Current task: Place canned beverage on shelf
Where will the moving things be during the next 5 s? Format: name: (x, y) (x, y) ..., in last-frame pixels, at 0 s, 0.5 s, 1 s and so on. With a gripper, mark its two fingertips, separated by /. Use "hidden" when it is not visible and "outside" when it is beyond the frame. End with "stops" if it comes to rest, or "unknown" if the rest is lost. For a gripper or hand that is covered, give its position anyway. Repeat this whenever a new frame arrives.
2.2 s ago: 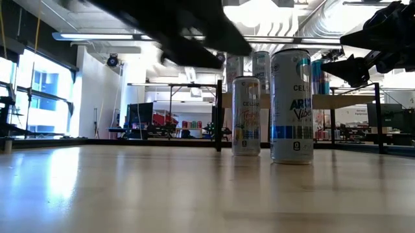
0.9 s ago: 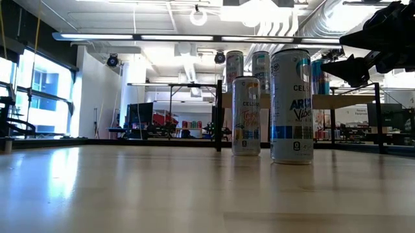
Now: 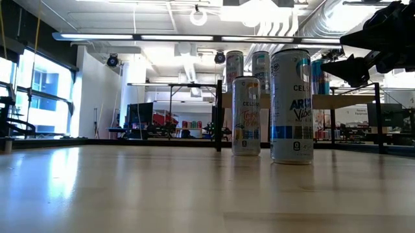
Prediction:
white Celsius Peach Vibe can: hidden hidden hidden hidden hidden hidden (74, 36) (145, 59) (158, 73) (145, 83) (132, 96)
robot's left gripper: outside outside outside outside outside outside (114, 24)/outside (171, 52)/(145, 38) (181, 60)/(151, 55) (153, 70)/(116, 66) (148, 90)/(115, 88)

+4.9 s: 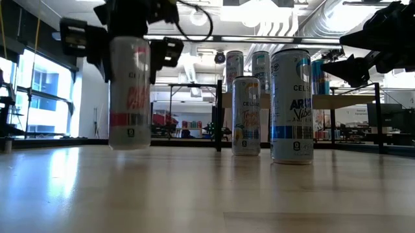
white Celsius Peach Vibe can: (130, 93) (142, 105) (148, 106) (153, 105) (148, 104) (133, 104) (135, 107) stops
robot's left gripper: (151, 82)/(118, 81) (155, 100)/(127, 96) (173, 96)/(144, 99) (177, 93)/(148, 95) (165, 87)/(132, 86) (156, 96)/(121, 94) (159, 94)/(120, 90) (157, 45)/(137, 34) (152, 50)/(153, 33) (143, 56)/(143, 41) (142, 64)/(145, 52)

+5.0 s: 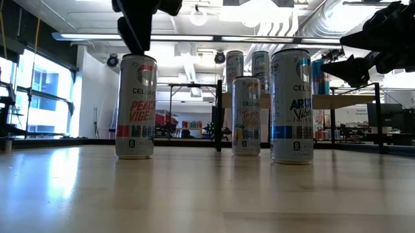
white Celsius Peach Vibe can: (136, 107) (136, 107) (137, 107) (143, 104) (187, 96) (188, 112) (188, 112) (186, 112) (198, 113) stops
robot's left gripper: (142, 64)/(145, 52) (138, 74)/(141, 65) (140, 79)/(146, 74) (151, 74)/(148, 68) (190, 69)/(182, 64) (191, 86)/(184, 81) (187, 88)/(184, 83) (183, 90)/(178, 83) (175, 89)/(170, 86) (145, 60)/(143, 58) (128, 71)/(129, 63)

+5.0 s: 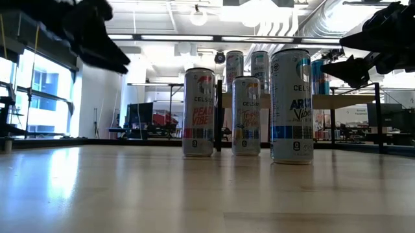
robot's left gripper: (128, 71)/(129, 63) (130, 86)/(126, 79) (125, 99)/(122, 93) stops
robot's right gripper: (339, 45)/(320, 69) (339, 45)/(320, 69) (339, 45)/(320, 69) (339, 45)/(320, 69) (339, 45)/(320, 69) (338, 42)/(319, 66) (321, 30)/(320, 57) (319, 41)/(321, 67) (322, 26)/(319, 63) (322, 11)/(329, 43) (321, 40)/(336, 54)

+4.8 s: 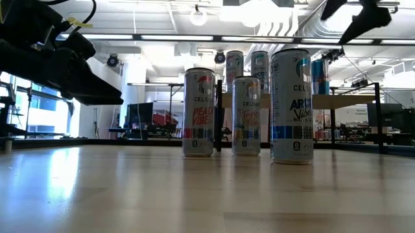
blue and silver Red Bull can: hidden hidden hidden hidden hidden hidden hidden (311, 114) (308, 82) (301, 47) (305, 61)
robot's right gripper: (322, 23)/(338, 45) (299, 55)/(311, 72) (283, 80)/(296, 93) (290, 85)/(304, 96) (292, 84)/(306, 96) (293, 93)/(304, 101) (294, 100)/(303, 107) (298, 101)/(302, 105) (323, 65)/(323, 73) (304, 30)/(302, 39) (307, 45)/(304, 48)

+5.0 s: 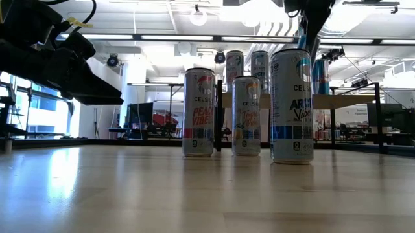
blue and silver Red Bull can: (305, 61) (307, 64) (306, 66) (305, 68) (307, 66) (318, 69) stops
robot's right gripper: (307, 45)/(304, 48) (309, 48)/(307, 53) (308, 52)/(306, 56) (307, 54)/(305, 58) (303, 50)/(305, 54) (302, 54)/(305, 57) (299, 47)/(305, 49) (314, 37)/(329, 38) (315, 51)/(334, 54) (309, 60)/(328, 63) (307, 61)/(326, 63)

